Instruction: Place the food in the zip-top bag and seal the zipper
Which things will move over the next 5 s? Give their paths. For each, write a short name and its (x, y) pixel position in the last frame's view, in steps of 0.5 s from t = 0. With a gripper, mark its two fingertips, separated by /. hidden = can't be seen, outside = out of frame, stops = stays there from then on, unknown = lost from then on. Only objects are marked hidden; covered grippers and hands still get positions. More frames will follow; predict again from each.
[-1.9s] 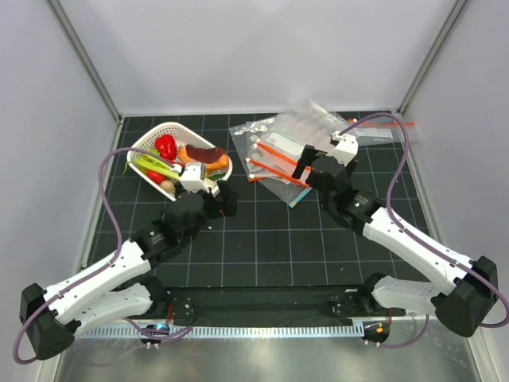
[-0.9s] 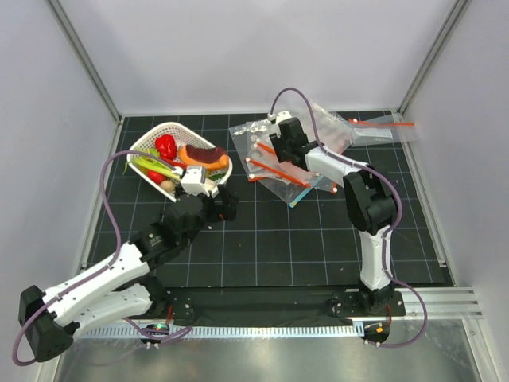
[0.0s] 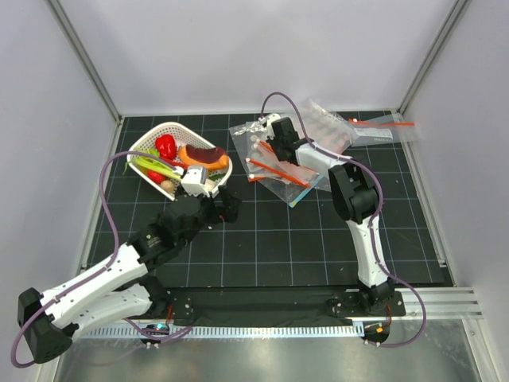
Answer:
clear zip-top bag with orange zipper: (311, 150) (312, 152) (299, 170) (290, 183) (286, 188) (279, 192) (273, 192) (269, 191) (275, 193) (279, 193) (279, 191)
robot's left gripper: (213, 197)/(239, 199) (214, 198)/(241, 200) (226, 193)/(252, 193) (233, 187)/(257, 191) (241, 189)/(263, 193) (253, 190)/(253, 190) (248, 187)/(248, 187) (247, 189)/(247, 189) (261, 195)/(261, 195) (262, 196)/(262, 196) (252, 194)/(252, 194)
robot's right gripper: (281, 153)/(283, 152) (283, 153)/(283, 153) (274, 161)/(274, 161) (268, 184)/(268, 184) (263, 185)/(263, 185) (264, 187)/(266, 186) (252, 196)/(262, 192) (274, 183)/(274, 183) (303, 169)/(303, 169) (288, 177)/(289, 176) (296, 173)/(297, 173)

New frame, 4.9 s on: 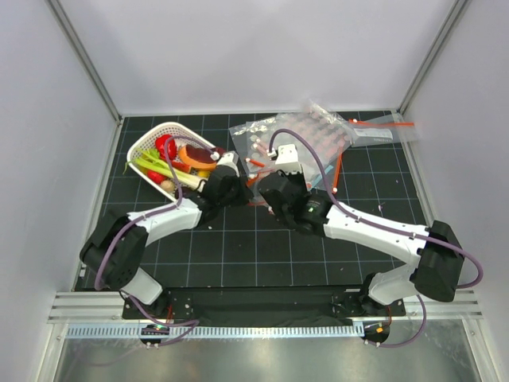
robot's left gripper: (252, 194)/(252, 194) (240, 188)/(256, 187) (238, 190)/(245, 189) (243, 188)/(243, 188) (243, 189)/(243, 189) (218, 179)/(241, 177) (182, 183)/(205, 171) (168, 194)/(187, 176) (158, 182)/(170, 162) (155, 168)/(162, 155) (153, 174)/(160, 159)

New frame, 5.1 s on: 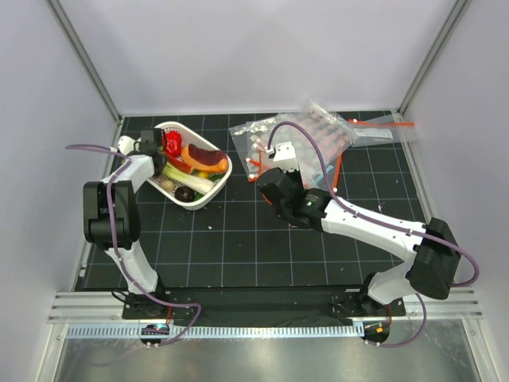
clear zip-top bag with orange zipper: (286, 189) (287, 190) (285, 191) (282, 195) (272, 200) (266, 203) (267, 202) (278, 205) (276, 207) (266, 206) (262, 206)
green celery bunch: (171, 170) (174, 167) (174, 164) (183, 154) (212, 152) (234, 154) (242, 164) (262, 181) (263, 188) (262, 201) (268, 209)
robot's left gripper: (156, 171)/(159, 165) (155, 157)/(156, 156) (165, 159)/(166, 157) (168, 137)/(168, 136) (200, 128)/(201, 127) (225, 132)/(226, 132) (236, 146)/(237, 147) (263, 169)/(264, 170) (265, 178)/(266, 180) (265, 196)/(265, 199) (270, 210)/(270, 213)
robot's right gripper: (291, 176)/(291, 176) (290, 176)/(290, 176) (284, 179)/(284, 179) (278, 183)/(278, 183) (261, 192)/(261, 192) (257, 192)/(257, 192) (266, 185)/(266, 185) (279, 180)/(279, 180) (286, 176)/(286, 176) (269, 186)/(269, 186) (277, 179)/(277, 179)

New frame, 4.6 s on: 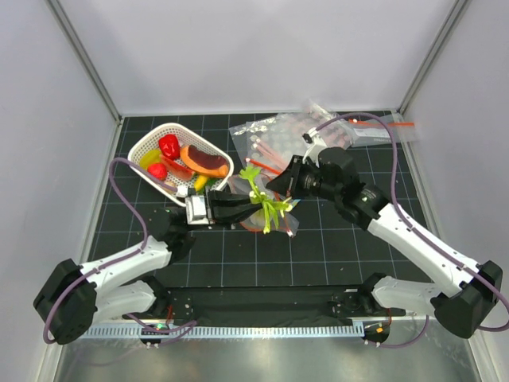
clear zip-top bag with orange zipper: (264, 205) (262, 206) (260, 208) (265, 220) (274, 219) (278, 208) (280, 215) (274, 212) (274, 207) (279, 207) (284, 215)
green celery bunch: (262, 204) (269, 209) (274, 215) (276, 220) (279, 223) (276, 215) (285, 221) (276, 216) (275, 210) (280, 211) (286, 223)
robot's left gripper: (266, 199)/(267, 202) (270, 211)/(270, 214) (277, 212)/(277, 214) (275, 215)/(275, 217) (277, 218)/(277, 220) (283, 223)/(283, 225) (288, 213)/(288, 215) (291, 222)/(291, 224) (297, 221)/(296, 225) (298, 220)/(296, 228) (292, 223)/(290, 238)
robot's right gripper: (269, 185)/(269, 185) (279, 179)/(279, 179) (281, 186)/(281, 186) (289, 198)/(289, 198) (292, 202)/(292, 202) (297, 204)/(297, 204) (284, 212)/(284, 212) (292, 202)/(292, 202) (298, 193)/(298, 193) (303, 191)/(303, 191) (295, 191)/(295, 191)

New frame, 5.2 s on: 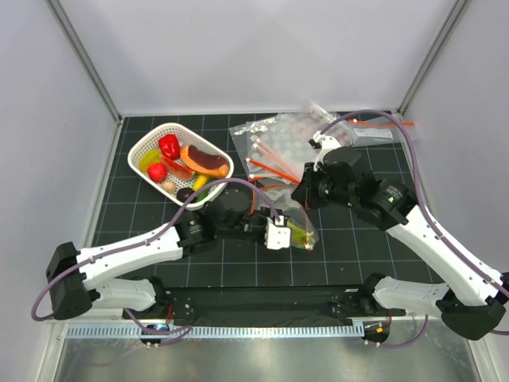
clear zip-top bag with orange zipper: (285, 216) (283, 214) (283, 213) (282, 212) (284, 211) (289, 210) (293, 211) (296, 211) stops
green celery bunch: (287, 226) (286, 225) (286, 224) (287, 223) (288, 221) (292, 219) (295, 217) (298, 216) stops
robot's left gripper: (289, 220)/(288, 233) (290, 221)/(289, 232) (297, 234)/(295, 246) (304, 226)/(304, 240) (306, 238)/(306, 238) (307, 219)/(307, 219) (302, 213)/(302, 213) (307, 217)/(307, 217) (305, 223)/(306, 230) (286, 206)/(289, 221) (206, 157)/(237, 161)
robot's right gripper: (294, 195)/(294, 195) (292, 194)/(292, 194) (290, 193)/(290, 193) (288, 194)/(288, 194) (288, 194)/(288, 194) (292, 192)/(292, 192) (300, 190)/(300, 190) (309, 190)/(309, 190) (306, 189)/(306, 189) (304, 189)/(304, 189) (309, 193)/(309, 193)

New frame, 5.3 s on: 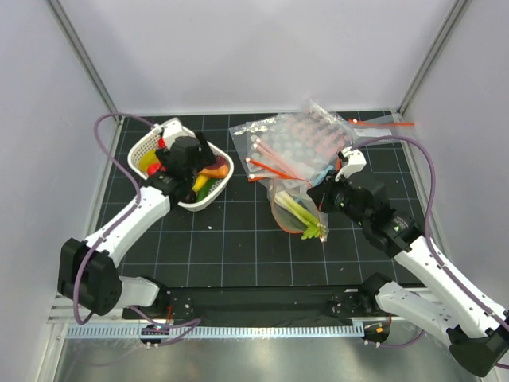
clear zip-top bag with orange zipper: (298, 208) (299, 208) (300, 208) (301, 208) (300, 208) (298, 208) (296, 207) (295, 210) (290, 219) (289, 224) (292, 224)
green celery bunch: (301, 213) (301, 213) (302, 213) (303, 213) (302, 213) (300, 214) (300, 213) (301, 216) (295, 228) (294, 234) (299, 234)
watermelon slice: (177, 169) (177, 169) (178, 170) (194, 169) (233, 166) (276, 188) (299, 209) (299, 208) (290, 214) (286, 221) (285, 223)
robot's left gripper: (183, 162)/(208, 151) (167, 166)/(182, 151) (179, 167)/(179, 167) (186, 165)/(187, 164) (238, 163)/(239, 163) (276, 182)/(276, 183) (302, 209)/(302, 210) (303, 207)/(303, 209) (292, 217)/(292, 218) (287, 226)/(287, 227) (284, 202)/(285, 226)
robot's right gripper: (310, 191)/(310, 191) (310, 191)/(310, 191) (311, 191)/(311, 191) (313, 191)/(313, 191) (313, 191)/(313, 191) (309, 192)/(309, 192) (308, 192)/(308, 192) (310, 193)/(310, 193) (298, 200)/(298, 200) (291, 208)/(291, 208) (298, 204)/(298, 204)

